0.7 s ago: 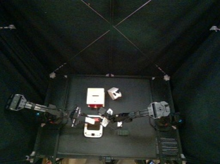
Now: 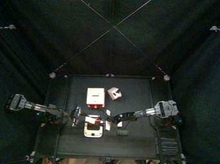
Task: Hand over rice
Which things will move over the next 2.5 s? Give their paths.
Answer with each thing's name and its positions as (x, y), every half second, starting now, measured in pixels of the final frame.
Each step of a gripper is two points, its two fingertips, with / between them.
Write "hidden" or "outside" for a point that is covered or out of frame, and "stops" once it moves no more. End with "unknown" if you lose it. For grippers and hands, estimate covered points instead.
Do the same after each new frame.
robot's right gripper: (98, 126)/(99, 119) (95, 127)/(95, 120) (95, 126)/(96, 118) (94, 125)/(95, 117) stops

